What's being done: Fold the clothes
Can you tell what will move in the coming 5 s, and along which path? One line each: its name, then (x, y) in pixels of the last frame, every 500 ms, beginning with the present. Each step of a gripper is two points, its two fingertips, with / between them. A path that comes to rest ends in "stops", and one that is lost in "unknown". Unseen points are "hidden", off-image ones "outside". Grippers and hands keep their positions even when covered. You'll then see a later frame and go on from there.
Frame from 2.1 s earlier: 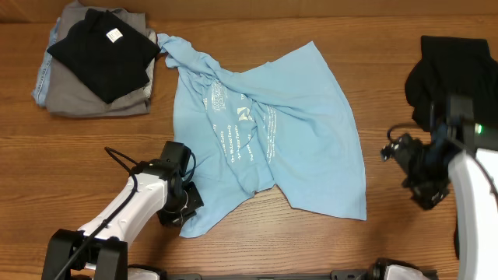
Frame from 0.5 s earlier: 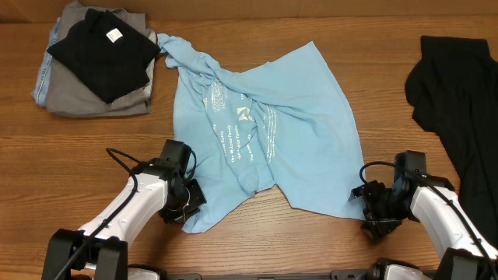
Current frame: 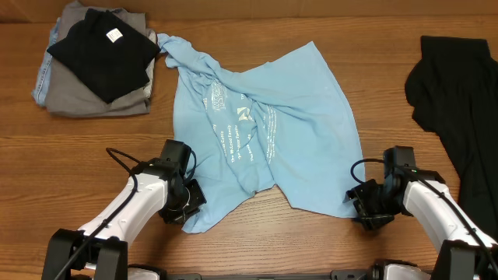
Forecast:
light blue printed t-shirt: (265, 135) (265, 135) (268, 131) (295, 132) (303, 152) (293, 95) (302, 38) (304, 68) (311, 86) (320, 98) (324, 116)
robot's left gripper: (195, 212)/(195, 212) (195, 212)/(195, 212) (187, 181)/(187, 181) (143, 128)/(143, 128) (109, 70)/(109, 70) outside outside (164, 77)/(164, 77) (161, 94)/(161, 94) (184, 121)/(184, 121) (173, 149)/(173, 149)
robot's right gripper: (345, 203)/(354, 219) (349, 210)/(349, 210) (392, 166)/(392, 166) (466, 102)/(466, 102) outside outside outside (446, 91)/(446, 91) (459, 118)/(459, 118) (476, 140)/(477, 140) (496, 165)/(496, 165)

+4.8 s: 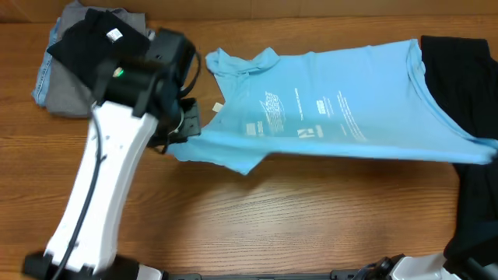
light blue printed t-shirt: (325, 108) (323, 127) (322, 135) (321, 141) (321, 142) (321, 142) (321, 142) (311, 142) stops
robot's left gripper: (178, 136)/(178, 136) (184, 179)/(185, 179) (193, 200)/(219, 199) (211, 141)/(228, 139) (223, 147)/(223, 147) (210, 148)/(210, 148) (208, 148)/(208, 148) (168, 162)/(168, 162) (155, 147)/(155, 147) (224, 89)/(229, 89) (225, 95)/(229, 94)
robot's right gripper: (496, 161)/(496, 161) (483, 172)/(483, 172) (489, 171)/(489, 171) (479, 154)/(496, 197) (463, 152)/(475, 170) (456, 148)/(469, 166) (456, 148)/(469, 166) (456, 148)/(469, 166) (456, 145)/(469, 164) (433, 134)/(447, 151) (400, 127)/(415, 141)

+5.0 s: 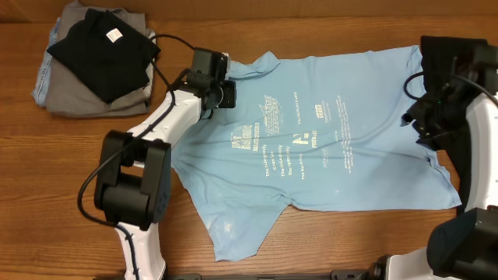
light blue printed t-shirt: (311, 142) (310, 141) (296, 138) (286, 138) stops
robot's left gripper: (225, 95)/(229, 94) (207, 101)/(211, 100) (175, 103)/(185, 102) (152, 84)/(187, 78) (170, 58)/(208, 53) (176, 94)/(221, 92) (188, 154)/(237, 157) (192, 203)/(235, 203) (189, 246)/(229, 243) (195, 252)/(228, 247) (210, 253)/(211, 253)
robot's right gripper: (400, 127)/(415, 141) (386, 134)/(402, 147) (386, 134)/(402, 147) (382, 124)/(408, 148) (384, 121)/(414, 150) (408, 130)/(433, 164) (413, 129)/(439, 163) (434, 131)/(456, 167) (447, 137)/(467, 175) (443, 139)/(463, 177) (437, 149)/(461, 186)

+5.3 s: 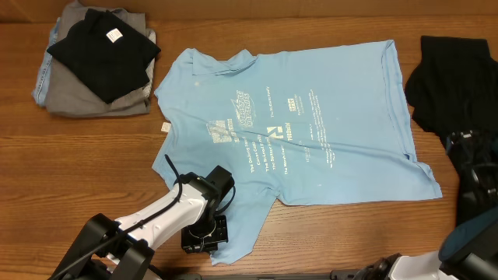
light blue printed t-shirt: (286, 138) (286, 138) (286, 138) (286, 138) (286, 139) (286, 137) (287, 129) (288, 118) (288, 109) (286, 106) (286, 106)
robot's left gripper: (210, 253)/(211, 253) (211, 253)/(211, 253) (211, 253)/(211, 253) (211, 253)/(211, 253) (207, 257)/(207, 257) (208, 239)/(208, 239) (196, 179)/(196, 179) (176, 145)/(177, 145) (181, 132)/(182, 132) (156, 112)/(158, 111) (158, 109)/(168, 105)
robot's right gripper: (447, 156)/(468, 195) (426, 182)/(437, 219) (427, 186)/(434, 214) (427, 190)/(433, 214) (429, 200)/(429, 200) (426, 211)/(426, 211) (446, 177)/(446, 177) (426, 146)/(426, 146) (421, 108)/(421, 109) (420, 113)/(420, 113) (416, 100)/(419, 115)

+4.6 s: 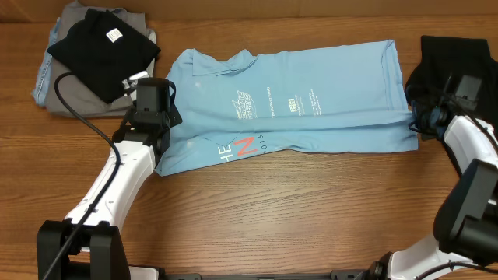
light blue printed t-shirt: (286, 106) (286, 106) (286, 106) (286, 106) (284, 107) (282, 114) (281, 119) (282, 123) (285, 125) (288, 126) (289, 127)
robot's left gripper: (154, 108)/(158, 106) (158, 112)/(171, 107) (173, 142)/(188, 137) (187, 158)/(188, 158) (188, 164)/(188, 164) (176, 191)/(176, 191) (166, 201)/(167, 201) (155, 196)/(155, 196) (172, 174)/(172, 174) (185, 179)/(185, 179) (185, 181)/(186, 181)
robot's right gripper: (418, 114)/(418, 114) (415, 92)/(423, 121) (418, 93)/(431, 113) (407, 124)/(407, 124) (399, 131)/(399, 131) (395, 145)/(395, 145) (395, 159)/(395, 159) (410, 171)/(410, 171) (427, 162)/(427, 162) (384, 159)/(384, 159) (375, 172)/(375, 172)

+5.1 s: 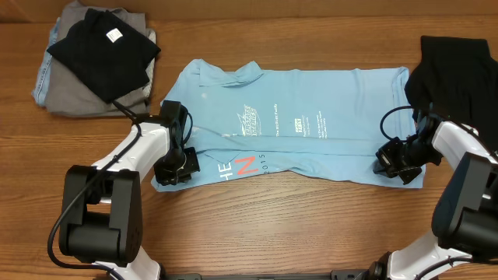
light blue printed t-shirt: (289, 127) (293, 134) (306, 142) stops
robot's left gripper: (185, 181)/(185, 181) (160, 196)/(160, 196) (154, 194)/(154, 194) (197, 172)/(217, 166) (230, 168)/(251, 159) (238, 178)/(257, 168) (237, 178)/(255, 169) (235, 179)/(251, 170) (238, 177)/(248, 172) (237, 179)/(247, 173) (239, 175)/(247, 171)
robot's right gripper: (375, 172)/(375, 172) (385, 180)/(385, 180) (421, 190)/(421, 190) (389, 157)/(393, 162) (370, 146)/(384, 161) (366, 142)/(388, 166) stops

